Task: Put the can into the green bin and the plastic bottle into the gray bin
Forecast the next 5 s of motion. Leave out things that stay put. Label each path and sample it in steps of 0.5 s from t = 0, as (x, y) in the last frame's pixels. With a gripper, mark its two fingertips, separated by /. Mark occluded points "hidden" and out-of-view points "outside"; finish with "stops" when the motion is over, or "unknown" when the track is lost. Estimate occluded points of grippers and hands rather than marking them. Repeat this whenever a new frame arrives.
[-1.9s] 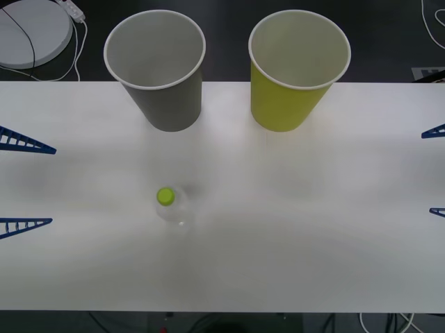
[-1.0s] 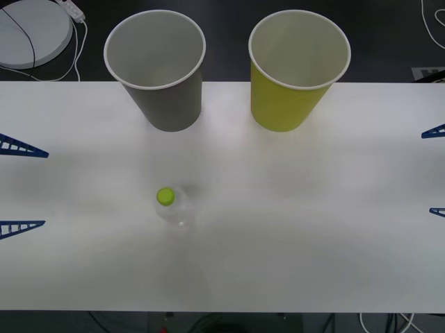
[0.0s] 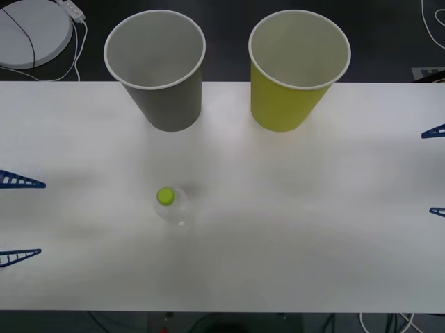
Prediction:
robot's left gripper: (39, 249)/(45, 189) (58, 252)/(60, 195) (92, 249)/(90, 194) (122, 245)/(116, 192) (143, 240)/(135, 189) (164, 232)/(153, 183) (171, 227)/(158, 181) (174, 229)/(161, 182) (190, 228)/(177, 181) (195, 227)/(181, 181) (195, 225)/(181, 180)

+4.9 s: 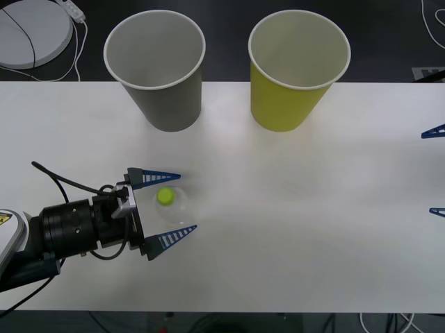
clear plastic bottle with green cap: (173, 206) (177, 206) (177, 203) (172, 196) (158, 189) (132, 178) (103, 167) (73, 156) (46, 137) (28, 117) (19, 92)
robot's left gripper: (195, 226)/(181, 180) (192, 211)/(187, 194) (191, 205)/(189, 199) (190, 197)/(188, 191) (176, 186)/(174, 180) (152, 177)/(148, 171) (123, 164)/(119, 158) (95, 150)/(92, 144) (71, 135)/(68, 128) (51, 112)/(48, 105) (47, 85)/(43, 79)

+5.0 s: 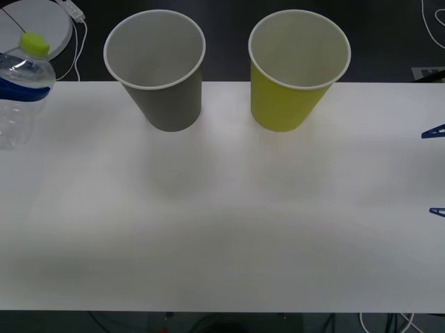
clear plastic bottle with green cap: (19, 92) (23, 62) (30, 43) (49, 31) (69, 19) (88, 8) (108, 8) (128, 7) (131, 9) (166, 58) (175, 69)
robot's left gripper: (47, 85)/(43, 79) (51, 57)/(48, 51) (61, 38)/(58, 31) (82, 15)/(79, 9) outside outside outside outside outside (178, 3)/outside (177, 3)/outside

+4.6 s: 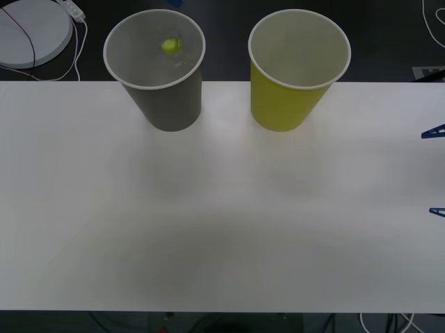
robot's left gripper: (178, 3)/outside (177, 4)/outside (159, 17)/outside (126, 45)/(117, 9) (98, 76)/(97, 36) (85, 98)/(87, 55) (98, 114)/(97, 70) (115, 132)/(111, 85) (102, 169)/(103, 115) (86, 208)/(90, 147) (86, 227)/(90, 162)

